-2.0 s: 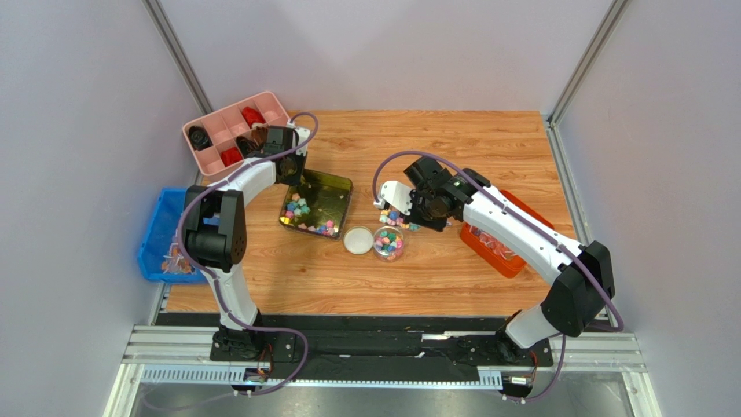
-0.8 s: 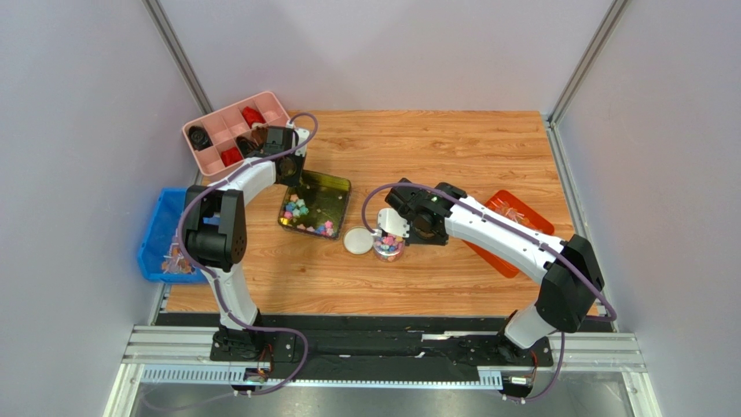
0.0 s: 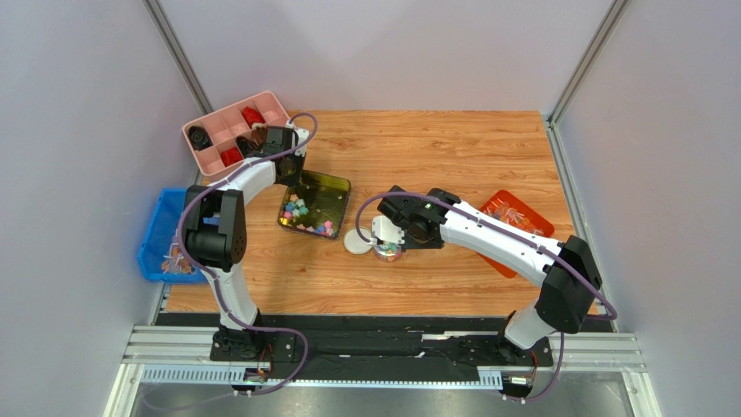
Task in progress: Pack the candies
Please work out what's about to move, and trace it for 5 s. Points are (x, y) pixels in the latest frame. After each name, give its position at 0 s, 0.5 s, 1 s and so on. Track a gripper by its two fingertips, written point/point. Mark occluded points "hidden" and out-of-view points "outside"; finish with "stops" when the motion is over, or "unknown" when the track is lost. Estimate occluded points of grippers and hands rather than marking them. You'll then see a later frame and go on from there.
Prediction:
gold square candy tin: (315, 204) (315, 204) (315, 204) (315, 204) (315, 204) (311, 195) (321, 184) (332, 176) stops
metal scoop: (391, 240) (389, 240) (388, 239) (388, 241) hidden hidden hidden hidden hidden hidden (310, 213)
robot's left gripper: (295, 182)/(295, 182) (295, 182)/(295, 182) (294, 182)/(294, 182) (294, 182)/(294, 182) (294, 182)/(294, 182) (293, 176)/(293, 176) (304, 160)/(304, 160) (317, 151)/(320, 152) (311, 147)/(323, 151) (281, 129)/(305, 135) (216, 165)/(249, 167)
robot's right gripper: (437, 236)/(437, 235) (430, 233)/(430, 232) (428, 227)/(428, 226) (431, 233)/(431, 232) (432, 199)/(433, 198) (429, 188)/(429, 187) (426, 187)/(426, 186) (424, 186)/(424, 185) (418, 189)/(418, 188) (401, 196)/(401, 195) (333, 212)/(334, 211)

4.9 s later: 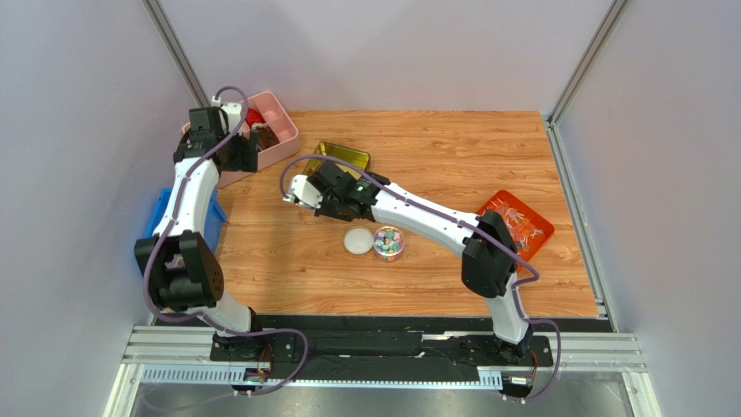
round gold jar lid with white inside: (359, 240) (359, 240) (359, 240) (359, 240) (359, 240) (359, 240) (359, 240) (359, 240) (348, 226) stops
metal scoop: (314, 210) (292, 230) stops
robot's left gripper: (223, 162)/(256, 164) (194, 175)/(229, 174) (198, 180)/(233, 179) (200, 181)/(234, 180) (201, 180)/(235, 179) (202, 180)/(236, 179) (203, 181)/(236, 180) (206, 180)/(239, 180) (238, 165)/(264, 178) (303, 177)/(306, 210) (329, 190)/(322, 222)
robot's right gripper: (343, 207)/(343, 206) (322, 234)/(322, 232) (314, 241)/(315, 236) (303, 238)/(306, 228) (327, 234)/(331, 219) (349, 250)/(352, 237) (355, 258)/(357, 246) (356, 254)/(356, 254) (345, 236)/(345, 236) stops

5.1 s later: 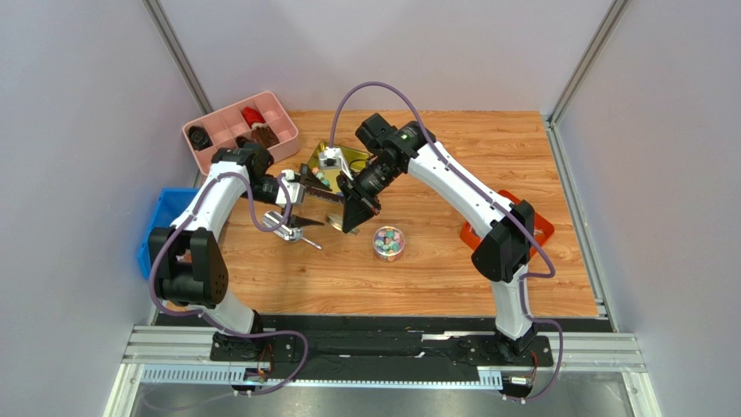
round gold jar lid with white inside: (343, 224) (342, 221) (342, 222) (345, 225) (344, 226) (348, 219) (355, 203) (358, 186) (353, 182) (354, 178) hidden
robot's left gripper: (332, 193)/(325, 225) (343, 215)/(336, 237) (343, 219)/(337, 237) (342, 221)/(338, 235) (340, 228)/(340, 229) (342, 227)/(341, 229) (351, 201)/(351, 203) (349, 188)/(348, 190) (348, 186)/(348, 188) (356, 174)/(357, 175) (371, 159)/(372, 159)
robot's right gripper: (345, 230)/(345, 230) (343, 226)/(343, 226) (344, 226)/(344, 226) (347, 228)/(347, 228) (348, 228)/(347, 228) (359, 218)/(359, 204) (388, 198)/(398, 174) (390, 195)/(401, 170) (398, 186)/(410, 160) (399, 181)/(417, 150) (382, 195)/(399, 162)

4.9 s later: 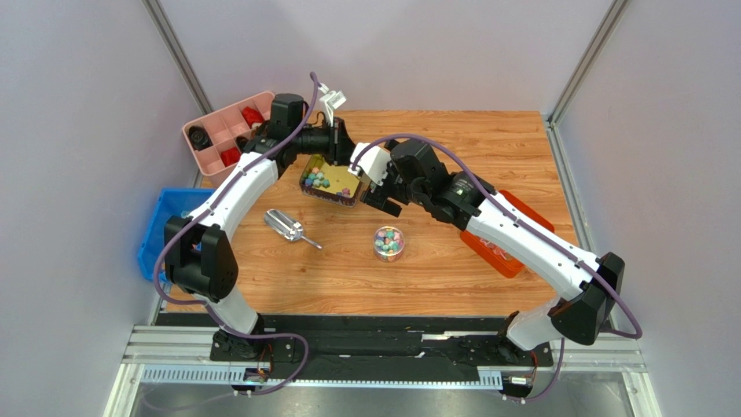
clear round candy jar: (389, 242) (389, 242) (389, 242) (389, 242) (389, 242) (389, 242) (389, 242) (389, 242) (396, 242) (396, 242) (407, 256)
round gold jar lid with white inside: hidden hidden hidden hidden hidden hidden (406, 159) (406, 159) (412, 159) (412, 161) (412, 173)
robot's left gripper: (369, 160)/(369, 161) (377, 161)/(377, 161) (378, 164)/(378, 164) (378, 163)/(378, 163) (377, 166)/(378, 166) (354, 150)/(360, 159) (349, 208)/(359, 229) (366, 229)/(371, 256) (380, 244)/(386, 270) (386, 236)/(395, 260) (404, 249)/(405, 277)
robot's right gripper: (383, 195)/(399, 162) (378, 190)/(397, 157) (375, 188)/(393, 158) (376, 187)/(393, 158) (375, 189)/(391, 159) (382, 190)/(398, 160) (408, 173)/(429, 145) (409, 173)/(429, 145) (412, 173)/(434, 144) (413, 174)/(435, 145) (413, 184)/(433, 155)

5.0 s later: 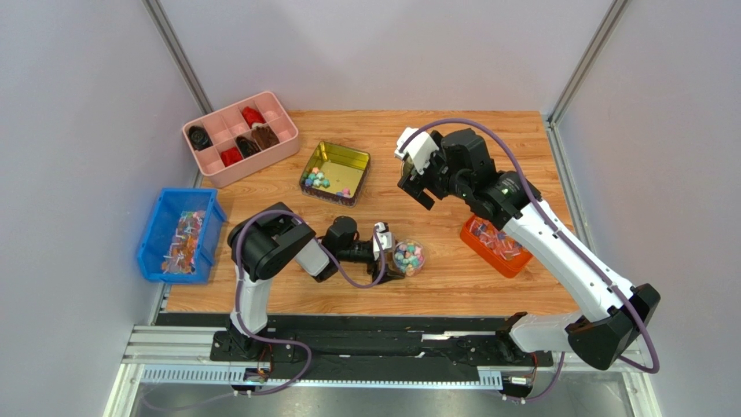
round gold jar lid with white inside: (412, 174) (425, 221) (415, 245) (410, 250) (406, 250) stops
robot's right gripper: (414, 188)/(433, 160) (425, 238)/(437, 210) (416, 260)/(427, 236) (410, 259)/(424, 236) stops

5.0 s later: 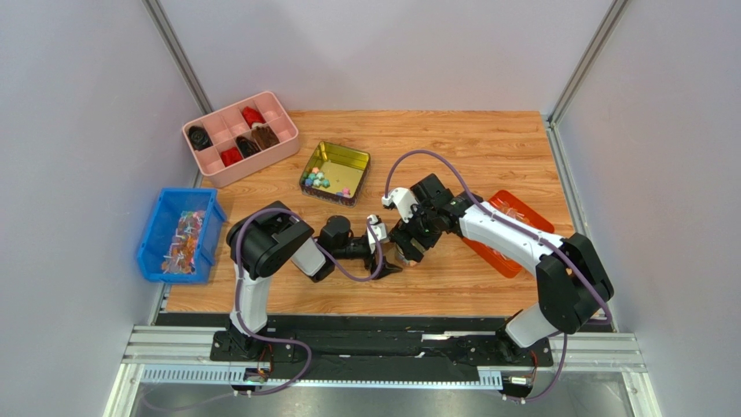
round gold jar lid with white inside: (405, 246) (405, 244) (406, 245) (407, 246) (411, 248) (415, 248) stops
robot's left gripper: (398, 242)/(403, 269) (397, 240)/(402, 268) (398, 240)/(403, 268) (402, 242)/(406, 270) (411, 240)/(415, 269) stops
robot's right gripper: (407, 257)/(421, 236) (406, 256)/(420, 235) (406, 257)/(421, 235) (410, 260)/(427, 235) (413, 256)/(430, 231) (413, 251)/(428, 229) (412, 244)/(427, 226) (413, 244)/(428, 226) (418, 245)/(428, 232) stops

